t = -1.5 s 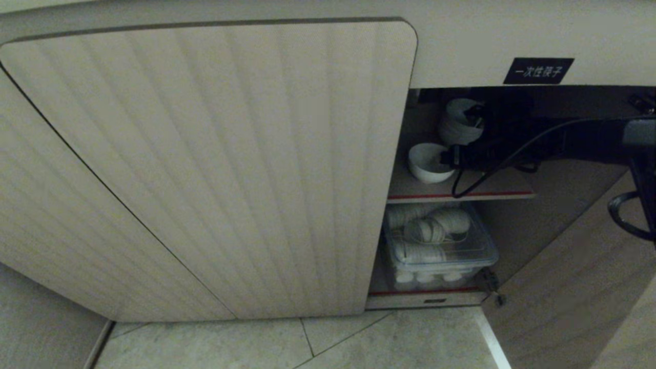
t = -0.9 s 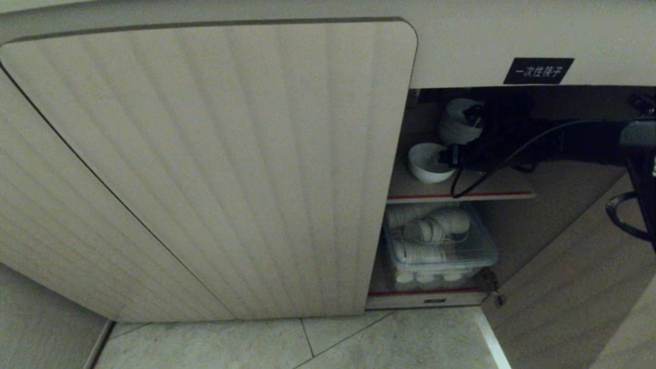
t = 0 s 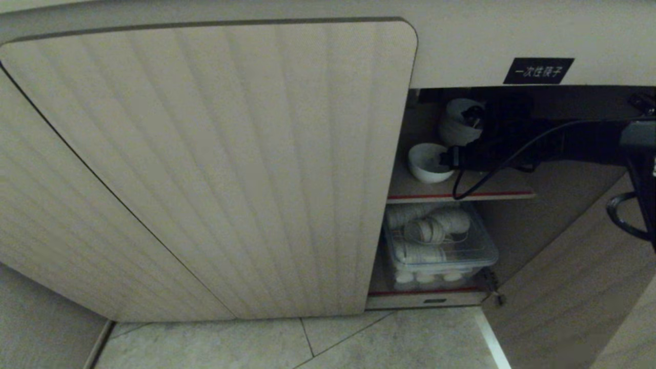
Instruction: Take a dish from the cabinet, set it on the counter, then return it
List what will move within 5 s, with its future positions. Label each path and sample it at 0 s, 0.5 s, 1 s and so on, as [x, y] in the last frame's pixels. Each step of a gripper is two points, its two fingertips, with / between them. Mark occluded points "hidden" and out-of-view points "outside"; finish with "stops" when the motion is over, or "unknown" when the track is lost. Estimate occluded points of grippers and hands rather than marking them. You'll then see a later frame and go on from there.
robot's right gripper: [429, 163]/[464, 164] [429, 163]/[464, 164] [429, 163]/[463, 164] [428, 163]/[462, 164] [427, 164]/[462, 164] [427, 163]/[461, 164] [426, 163]/[460, 164] [426, 162]/[460, 163] [426, 162]/[460, 163] [432, 162]/[454, 162] [441, 161]/[445, 161]

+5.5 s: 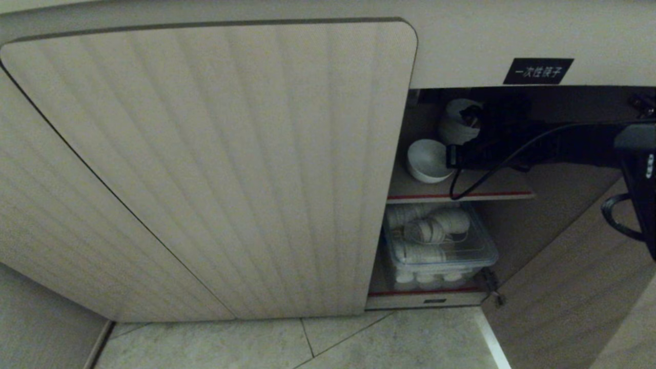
white bowl: [430, 161] [432, 164] [435, 164] [437, 167] [440, 169] [443, 169] [447, 175] [452, 183] [456, 188] [462, 197] [469, 208]
robot's right gripper: [442, 162]/[446, 162] [443, 163]/[446, 163] [447, 162]/[450, 162] [449, 165]/[452, 166] [450, 168]/[453, 169] [454, 171]/[458, 172] [457, 174]/[460, 174] [461, 181]/[464, 182] [467, 188]/[470, 188] [471, 195]/[474, 195] [478, 205]/[481, 205]

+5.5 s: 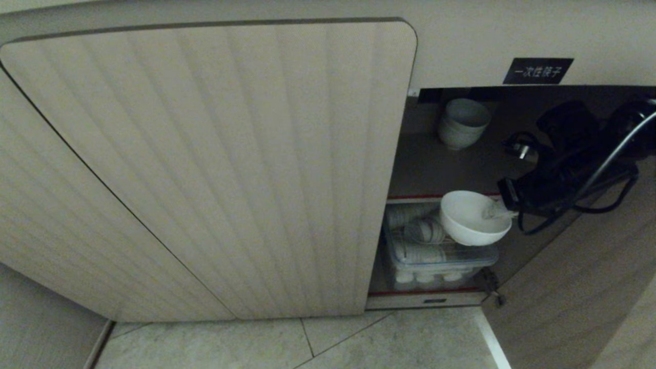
white bowl: [476, 217] [483, 230] [494, 244] [511, 262] [531, 284] [551, 305] [565, 322] [580, 343] [586, 357] [589, 362] [590, 366]
robot's right gripper: [487, 217]/[490, 217] [494, 229]/[497, 230] [504, 242]/[507, 242] [519, 256]/[523, 256] [539, 274]/[543, 274] [558, 291]/[562, 291] [572, 306]/[576, 305] [585, 329]/[589, 328] [595, 346]/[599, 345] [603, 361]/[607, 360] outside

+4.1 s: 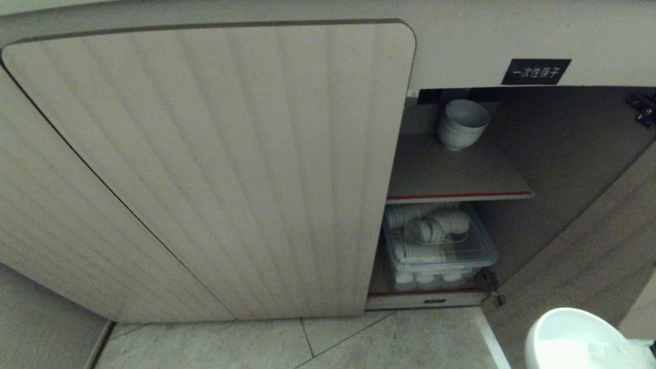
robot's right gripper: [596, 349]/[600, 347] [604, 363]/[608, 362] outside stops

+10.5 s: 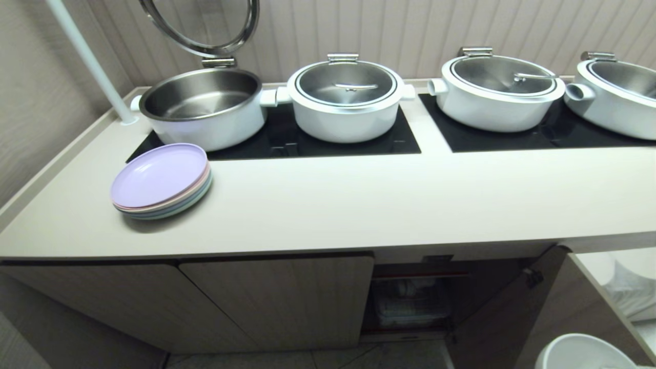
white bowl: [590, 367] [590, 366] [590, 366] [586, 361] [570, 336] [549, 306] [511, 255] [486, 225] [472, 205] stops
robot's right gripper: outside outside outside [599, 363]/[603, 362] [586, 339]/[591, 339] [557, 294]/[562, 294] [521, 250]/[525, 251] [496, 226]/[500, 226] [484, 206]/[487, 207] stops

